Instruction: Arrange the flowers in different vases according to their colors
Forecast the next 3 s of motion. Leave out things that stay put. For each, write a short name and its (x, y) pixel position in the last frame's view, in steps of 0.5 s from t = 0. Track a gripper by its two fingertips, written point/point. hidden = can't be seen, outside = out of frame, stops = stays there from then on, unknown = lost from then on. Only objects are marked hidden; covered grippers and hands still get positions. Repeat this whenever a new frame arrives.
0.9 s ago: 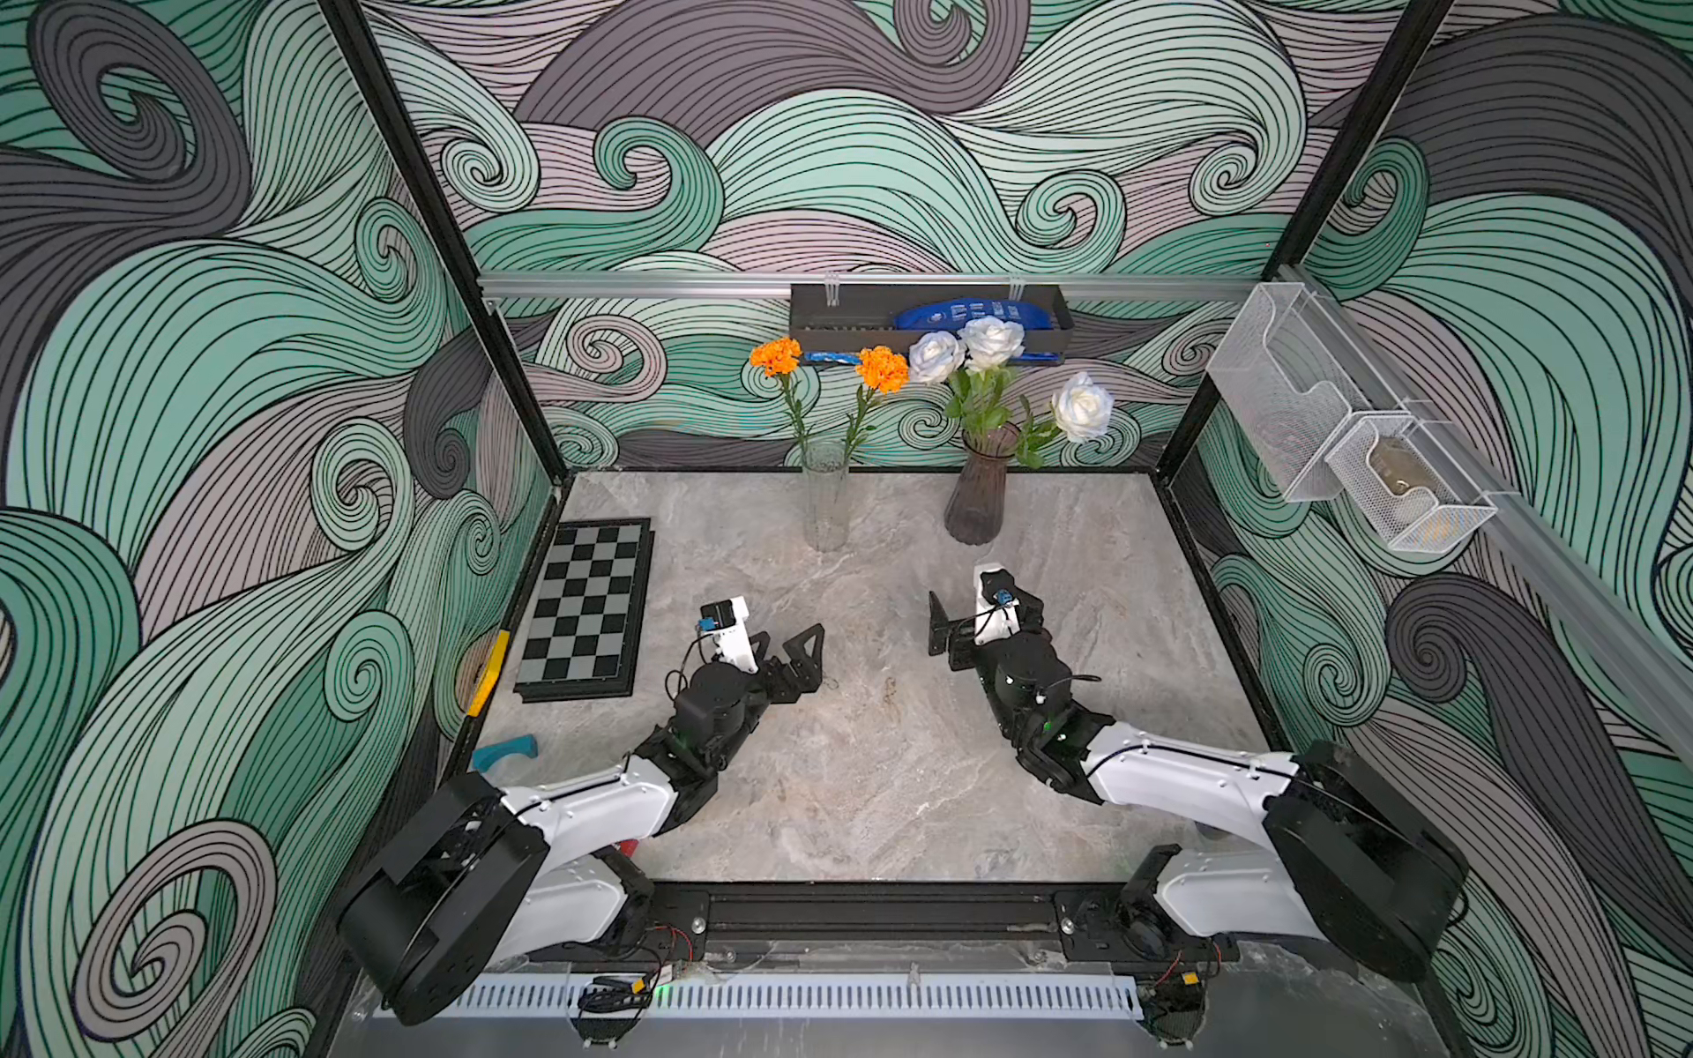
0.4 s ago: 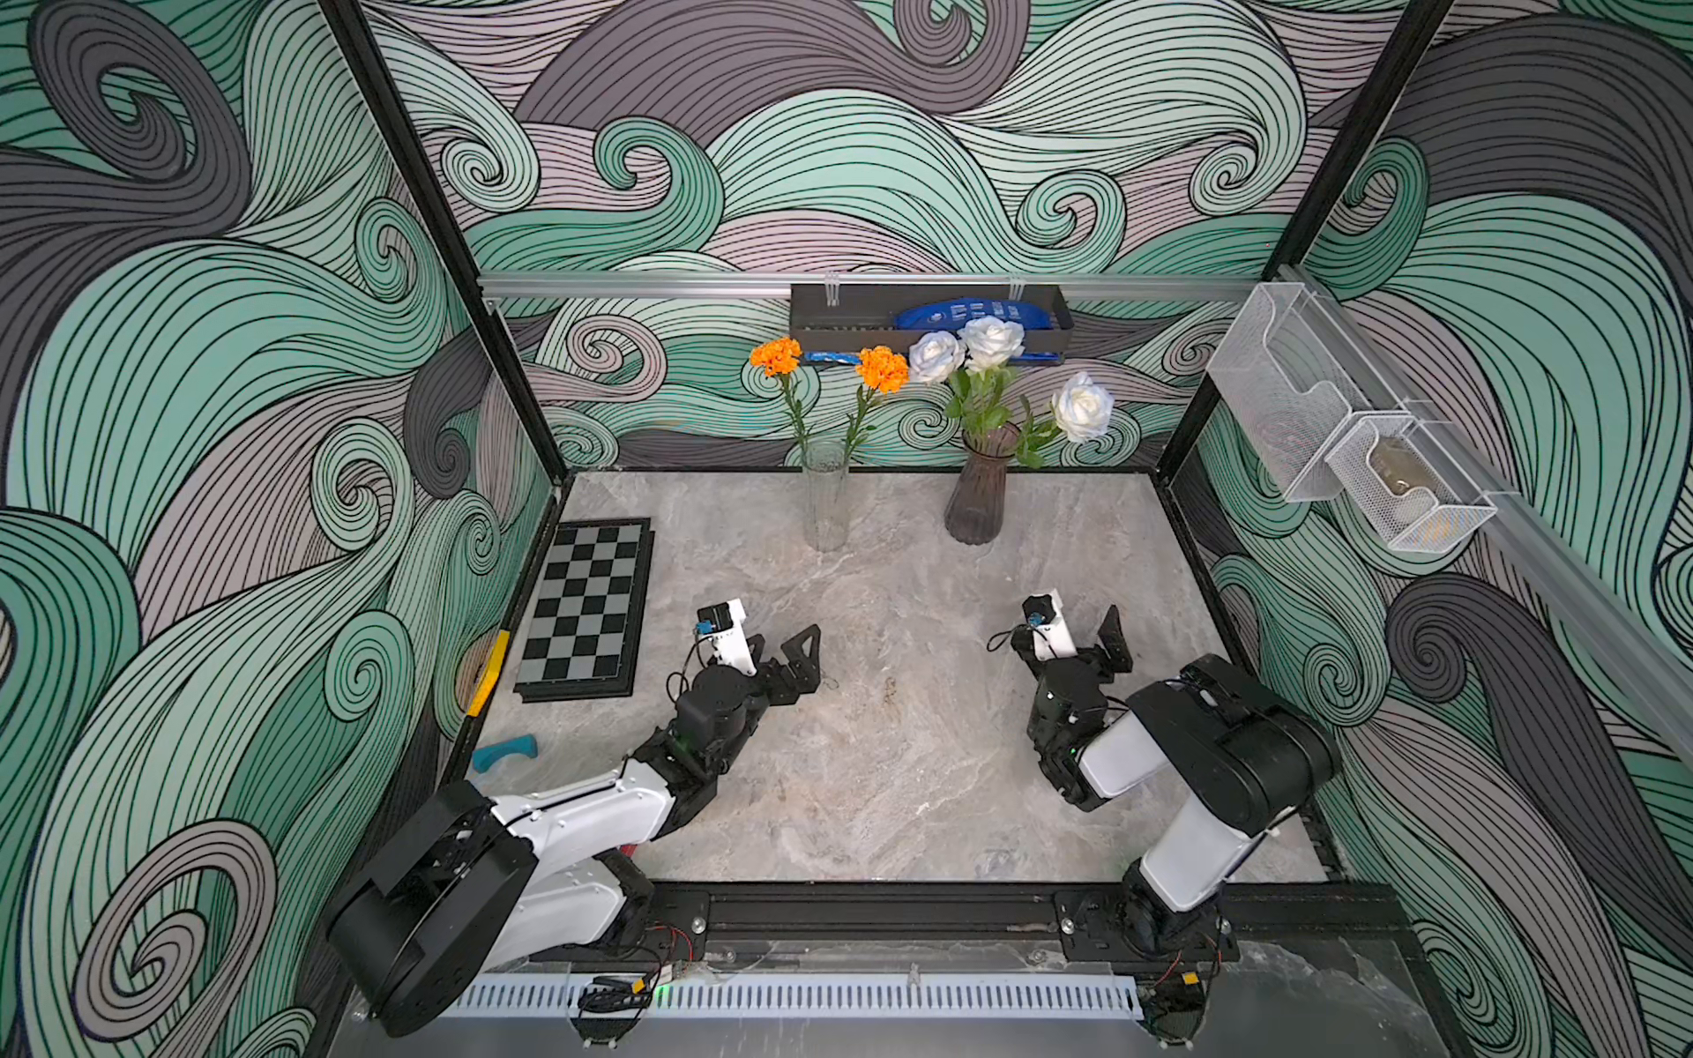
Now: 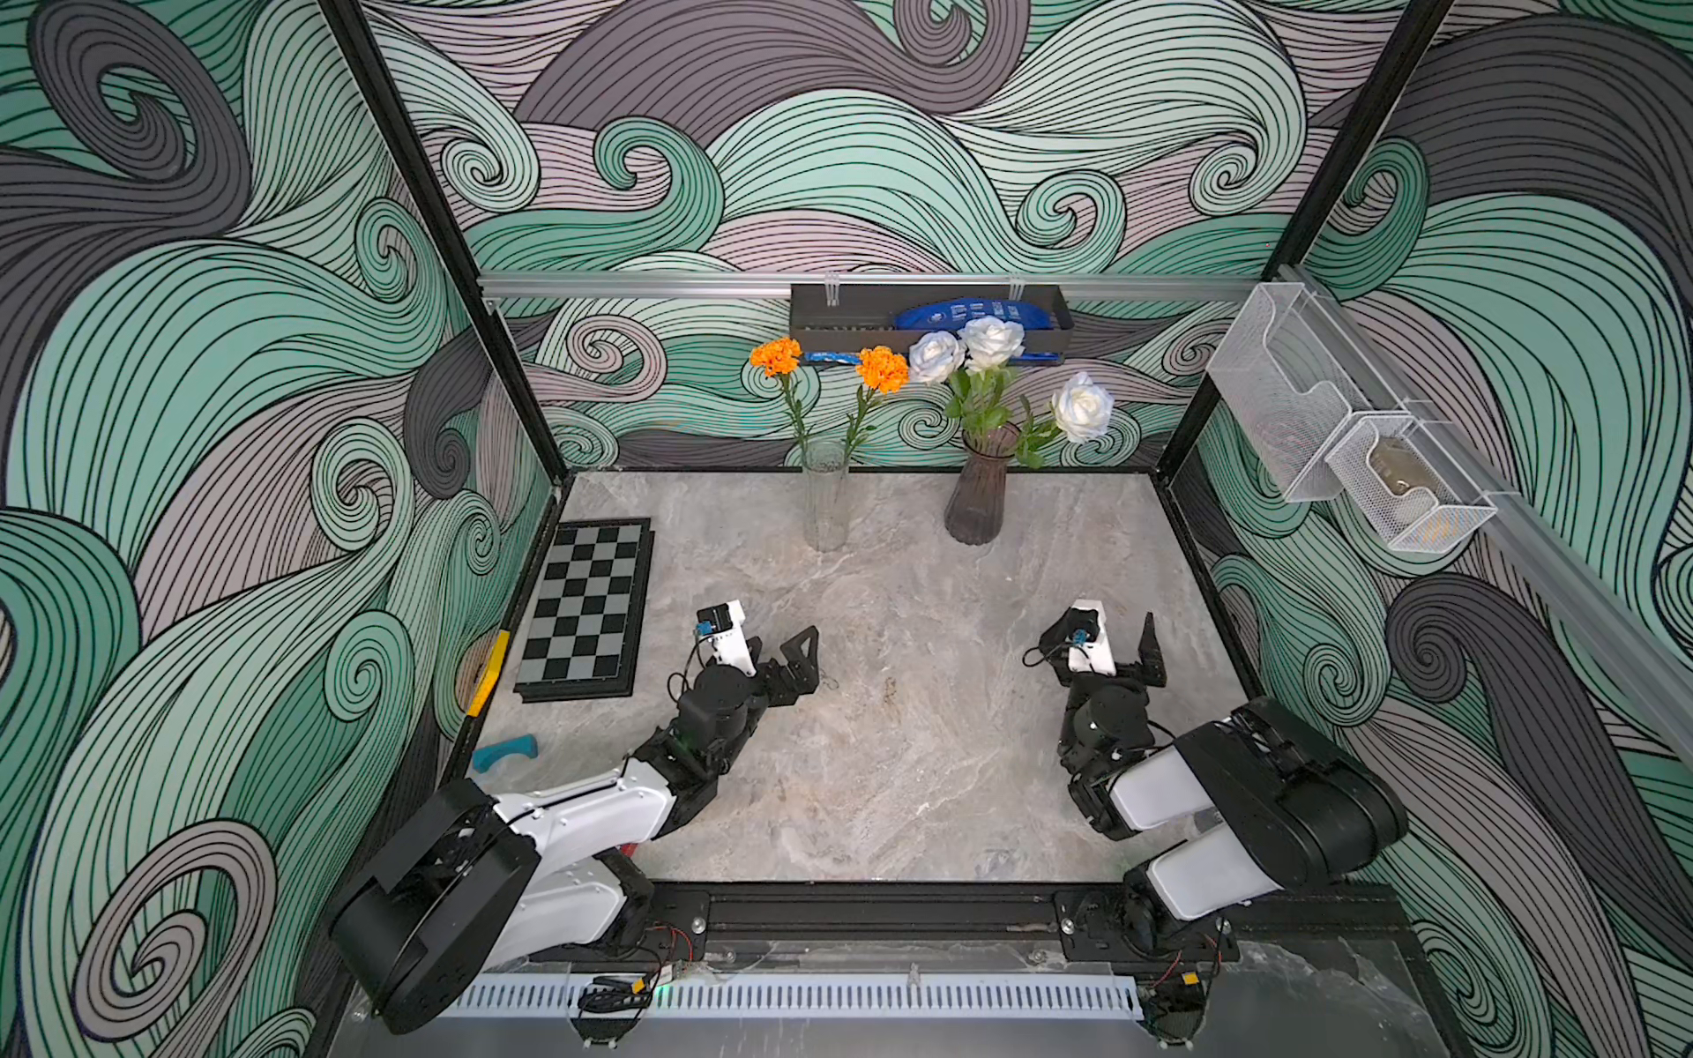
robot's left gripper: (760, 640)/(815, 631) (718, 610)/(785, 607) (593, 643)/(665, 621) (605, 607)/(672, 591) stops
robot's right gripper: (1071, 611)/(1146, 616) (1106, 605)/(1181, 622) (1079, 596)/(1149, 604) stops

